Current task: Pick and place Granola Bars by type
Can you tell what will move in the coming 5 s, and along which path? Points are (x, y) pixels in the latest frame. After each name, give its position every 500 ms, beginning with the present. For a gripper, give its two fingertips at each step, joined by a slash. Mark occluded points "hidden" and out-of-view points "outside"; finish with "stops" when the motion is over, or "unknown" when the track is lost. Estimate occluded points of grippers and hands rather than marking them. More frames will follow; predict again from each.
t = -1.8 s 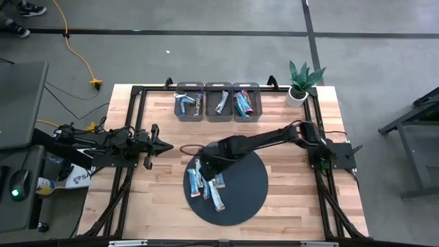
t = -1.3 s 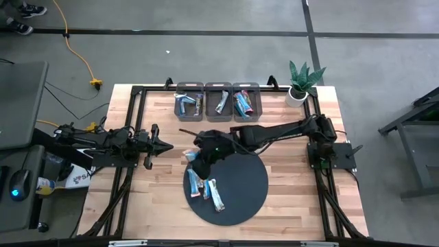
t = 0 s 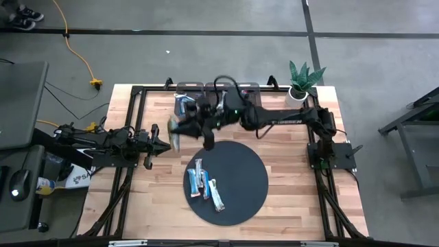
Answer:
blue granola bar: (174, 134) (188, 97) (207, 84) (222, 88) (223, 95) (223, 96) (220, 102) (218, 104) (218, 104) hidden (218, 104)
right gripper: (171, 132)/(173, 128) (185, 95)/(188, 92) (206, 84)/(209, 81) (219, 89)/(224, 86) (220, 96)/(225, 93) (220, 97)/(225, 93) (218, 98)/(226, 92) (209, 94)/(214, 87) (194, 99)/(196, 93) (185, 119)/(187, 112) (186, 156)/(187, 148)

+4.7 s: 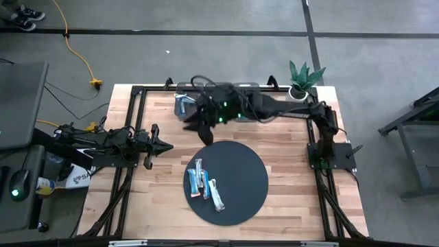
right gripper: (183, 129)/(185, 121) (191, 172)/(192, 164) (202, 193)/(205, 184) (209, 197)/(215, 188) (211, 197)/(219, 190) stops

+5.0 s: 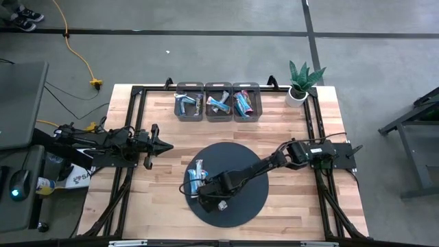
white and blue granola bar: (217, 196) (200, 192) (184, 189) (166, 175) (159, 154) (169, 111) (185, 71) (204, 58) hidden hidden (216, 103)
right gripper: (214, 197)/(219, 193) (199, 195)/(203, 191) (184, 194)/(187, 189) (166, 183)/(168, 178) (158, 163)/(160, 158) (167, 120)/(169, 116) (181, 79)/(183, 75) (201, 64)/(205, 61) (212, 79)/(216, 75) (213, 94)/(218, 91) (214, 103)/(219, 99)

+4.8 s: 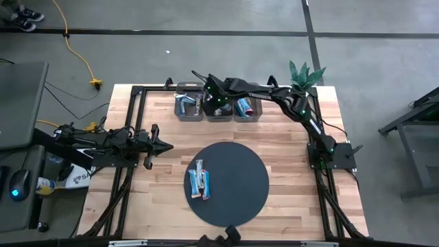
right gripper: (213, 102)/(218, 99) (215, 104)/(219, 100) (213, 104)/(222, 99) (211, 98)/(221, 92) (209, 91)/(217, 84) (201, 103)/(207, 96) (188, 133)/(193, 125) (175, 163)/(178, 155) (174, 189)/(179, 182) (194, 193)/(199, 185) (197, 191)/(202, 184)

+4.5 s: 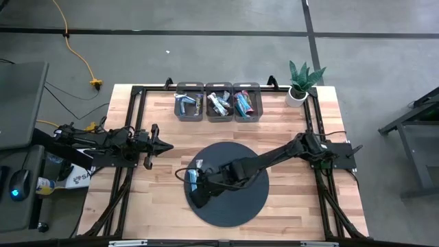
right gripper: (194, 193)/(199, 185) (197, 191)/(202, 184) (199, 189)/(206, 183) (201, 188)/(209, 183) (202, 188)/(209, 183) (202, 188)/(209, 183) (202, 187)/(208, 184) stops

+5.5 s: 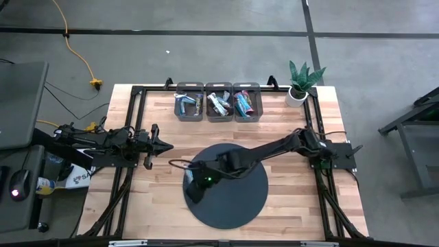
blue granola bar: (194, 184) (172, 180) (158, 157) (174, 113) (216, 63) (255, 55) hidden (249, 100) stops
right gripper: (191, 188)/(196, 185) (174, 191)/(176, 187) (158, 171)/(160, 167) (173, 126)/(175, 122) (213, 76)/(215, 73) (251, 62)/(256, 60) (250, 79)/(254, 75) (246, 98)/(251, 95) (244, 99)/(252, 94) (237, 99)/(246, 93) (219, 102)/(228, 95)

